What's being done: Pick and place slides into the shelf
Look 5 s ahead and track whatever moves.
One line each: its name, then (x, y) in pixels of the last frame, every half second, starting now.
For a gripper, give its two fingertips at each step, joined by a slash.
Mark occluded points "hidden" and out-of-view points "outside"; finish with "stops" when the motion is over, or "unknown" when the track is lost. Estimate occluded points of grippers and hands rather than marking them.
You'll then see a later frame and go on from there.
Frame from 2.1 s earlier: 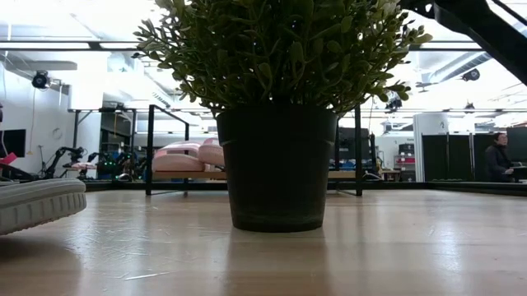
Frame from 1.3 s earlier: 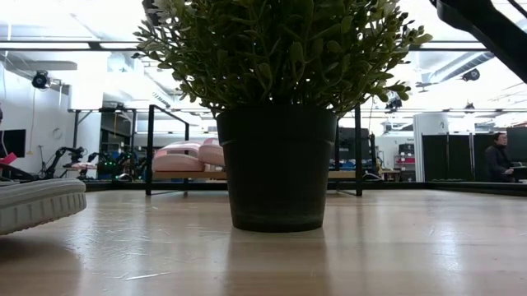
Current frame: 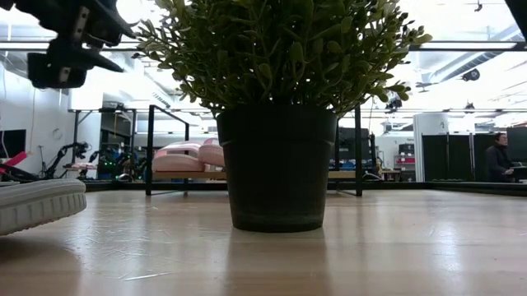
beige slide sandal: (29, 206) (29, 206) (29, 206) (29, 206) (29, 206) (29, 206) (31, 206) (33, 200) (44, 151) (55, 71) (67, 18)
left gripper: (137, 38)/(125, 71) (86, 31)/(73, 44) outside outside outside outside outside outside outside outside outside

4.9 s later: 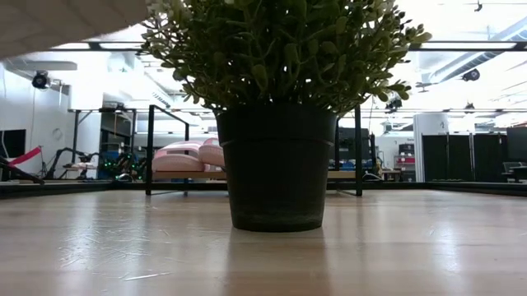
beige slide sandal: (58, 16) (104, 26) (150, 35) (194, 21) hidden hidden hidden hidden hidden hidden hidden
left gripper: outside outside (166, 8)/(163, 20) (207, 2)/(204, 12) outside outside outside outside outside outside outside

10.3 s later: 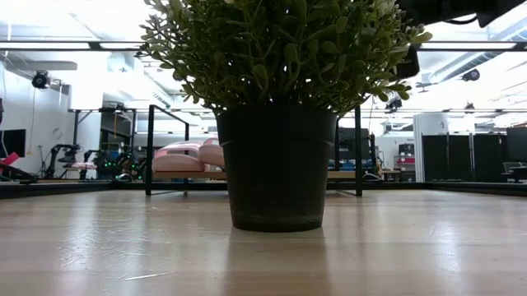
right gripper: (333, 18)/(336, 33) (338, 19)/(340, 34) (342, 21)/(344, 35) (346, 15)/(348, 29) (331, 66)/(333, 74) (324, 91)/(326, 98) (317, 117)/(319, 123) (319, 121)/(321, 126) (320, 125)/(323, 130) (322, 129)/(324, 133) (318, 119)/(320, 124)

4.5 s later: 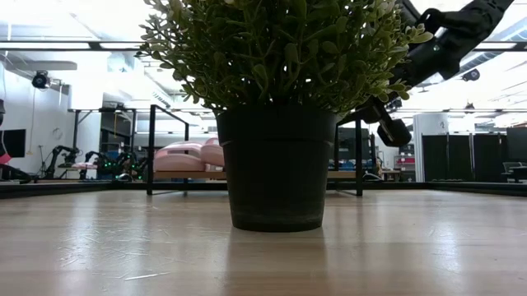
right gripper: (322, 129)/(324, 133) (318, 119)/(320, 124) (310, 92)/(312, 97) (309, 90)/(311, 95) (305, 82)/(308, 87) (302, 75)/(304, 80) (298, 67)/(301, 72) (299, 70)/(301, 74) (300, 62)/(303, 67) stops

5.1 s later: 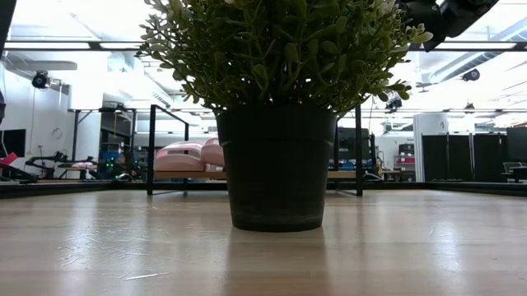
beige slide sandal: hidden hidden hidden hidden hidden (317, 95) (321, 109) (319, 123) (318, 130) (315, 139) (316, 149)
left gripper: outside outside outside (284, 21)/(282, 30) (293, 40)/(291, 50) (306, 68)/(303, 78) (315, 92)/(311, 102) (313, 109)/(310, 118) (311, 116)/(308, 126) (309, 126)/(306, 136) (312, 125)/(301, 143)
right gripper: (301, 58)/(303, 63) (301, 54)/(304, 59) (315, 39)/(317, 44) (333, 23)/(336, 28) outside outside outside outside outside outside outside

